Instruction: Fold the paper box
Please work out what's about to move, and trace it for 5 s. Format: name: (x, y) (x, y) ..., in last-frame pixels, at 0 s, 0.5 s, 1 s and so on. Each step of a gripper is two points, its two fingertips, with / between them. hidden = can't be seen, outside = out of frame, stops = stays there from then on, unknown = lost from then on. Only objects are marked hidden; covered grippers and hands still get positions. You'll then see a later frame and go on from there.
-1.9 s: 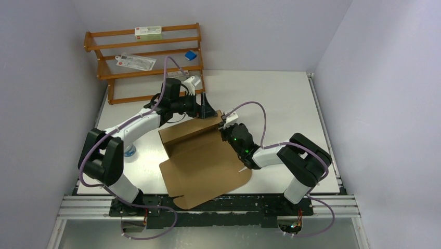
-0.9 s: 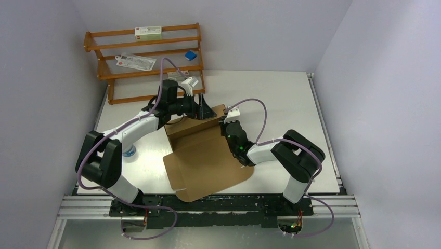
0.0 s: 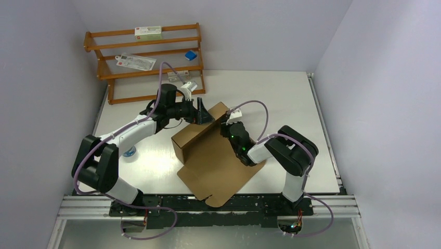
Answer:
brown cardboard box: (214, 151) (216, 148) (217, 147) (217, 146) (218, 146) (216, 144) (220, 144) (226, 144) stops
robot's left gripper: (205, 118)/(215, 120) (207, 114)/(217, 116) (205, 109)/(216, 111) (208, 100)/(218, 101) (213, 104)/(221, 104) (215, 107)/(222, 106) (215, 109)/(222, 109) (203, 99)/(217, 102) (198, 106)/(215, 112) (202, 111)/(219, 119) (204, 113)/(221, 122)
robot's right gripper: (221, 120)/(228, 119) (221, 119)/(231, 116) (222, 117)/(235, 113) (221, 113)/(232, 110) (222, 110)/(230, 108) (227, 109)/(230, 108) (227, 108)/(232, 107) (225, 110)/(240, 108) (233, 111)/(252, 110) (231, 96)/(250, 96) (231, 98)/(243, 100)

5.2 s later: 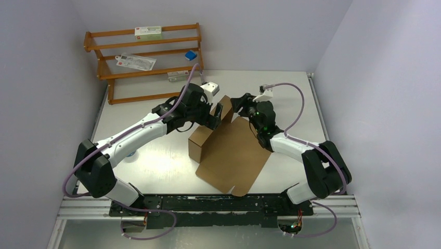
brown cardboard box: (227, 145) (226, 146) (225, 147) (221, 146) (214, 141) (211, 138) (210, 139) (212, 136) (215, 128) (219, 120) (215, 113)
robot's left gripper: (204, 114)/(221, 122) (205, 115)/(222, 123) (204, 116)/(220, 124) (201, 115)/(217, 123) (188, 111)/(202, 114) (188, 112)/(200, 112) (189, 112)/(201, 112) (189, 111)/(201, 111) (189, 115)/(200, 115) (173, 126)/(188, 125) (164, 134)/(180, 131)
robot's right gripper: (232, 99)/(241, 101) (230, 100)/(233, 101) (227, 99)/(231, 99) (227, 101)/(241, 101) (238, 111)/(255, 112) (248, 130)/(262, 136) (249, 134)/(261, 141) (250, 140)/(253, 143) (253, 116)/(253, 116) (249, 89)/(249, 89) (228, 78)/(228, 78)

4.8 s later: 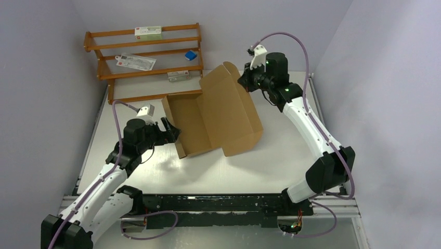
brown cardboard box: (215, 114) (216, 110) (220, 105) (220, 103) (220, 102) (222, 104) (223, 108) (223, 111) (223, 111) (227, 111) (228, 111)
robot's left gripper: (163, 132)/(179, 130) (167, 138)/(183, 135) (162, 139)/(178, 136) (171, 120)/(187, 118) (182, 100)/(196, 103) (191, 105)/(196, 107) (190, 120)/(194, 121) (187, 120)/(197, 122) (191, 123)/(196, 124) (193, 128)/(196, 129) (192, 130)/(195, 131)
robot's right gripper: (238, 81)/(239, 80) (219, 70)/(219, 70) (208, 77)/(210, 73) (216, 88)/(228, 74) (228, 103)/(248, 96) (229, 116)/(248, 108) (206, 143)/(218, 127) (196, 150)/(205, 133) (187, 146)/(198, 131) (188, 135)/(198, 125) (189, 134)/(193, 130)

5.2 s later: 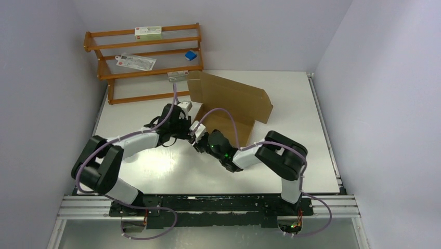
brown cardboard box: (227, 112) (222, 117) (221, 119) (221, 120) (221, 120) (219, 120) stops
robot's left gripper: (190, 133)/(193, 134) (178, 129)/(190, 130) (173, 103)/(186, 107) (173, 89)/(186, 98) (180, 82)/(190, 94) (185, 85)/(192, 97) (188, 92)/(190, 97) (188, 97)/(189, 99) (190, 99)/(191, 99) stops
robot's right gripper: (189, 138)/(193, 133) (197, 140)/(206, 128) (231, 125)/(248, 114) (257, 117)/(277, 109) (253, 115)/(271, 106) (254, 110)/(266, 105) (258, 108)/(260, 107) (256, 109)/(256, 108) (254, 109)/(254, 109) (250, 110)/(250, 110) (249, 110)/(249, 110)

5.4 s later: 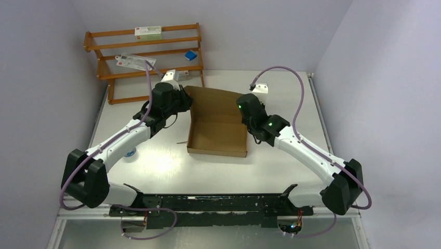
brown cardboard box: (217, 122) (216, 124) (215, 134) (213, 138) (213, 138) (214, 138) (214, 139) (213, 141) (213, 144) (215, 142) (214, 138)
robot's left gripper: (192, 100)/(194, 100) (191, 107)/(193, 106) (186, 122)/(194, 122) (175, 135)/(190, 136) (162, 117)/(180, 117) (174, 100)/(192, 102) (178, 123)/(192, 125) (178, 135)/(190, 136) (177, 144)/(188, 145) (182, 141)/(192, 142) (181, 130)/(193, 130)
robot's right gripper: (249, 113)/(249, 113) (247, 119)/(247, 119) (235, 130)/(248, 129) (234, 136)/(254, 133) (237, 116)/(259, 114) (229, 120)/(251, 115) (232, 134)/(253, 129) (232, 143)/(252, 140) (231, 150)/(248, 148) (234, 146)/(246, 146) (233, 134)/(247, 133)

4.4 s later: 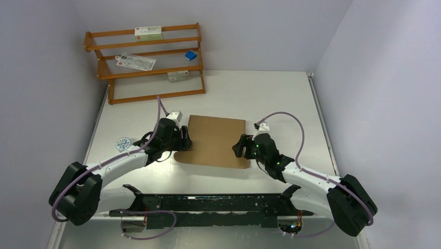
brown cardboard box: (215, 142) (214, 138) (214, 138) (214, 138) (214, 138) (214, 138) (214, 137) (200, 136) (198, 126) (197, 115) (197, 120)
robot's left gripper: (182, 142)/(192, 143) (182, 131)/(193, 131) (167, 124)/(184, 122) (161, 137)/(179, 135) (162, 143)/(179, 140) (161, 141)/(178, 138) (153, 129)/(172, 125) (142, 124)/(163, 121) (136, 121)/(158, 118) (157, 128)/(174, 127) (173, 126)/(186, 125)
robot's right gripper: (234, 147)/(246, 147) (232, 136)/(246, 136) (228, 141)/(244, 134) (210, 168)/(222, 150) (214, 167)/(220, 151) (214, 162)/(216, 153) (213, 153)/(213, 153) (205, 147)/(205, 147) (206, 122)/(206, 122) (205, 107)/(205, 107) (199, 106)/(200, 105)

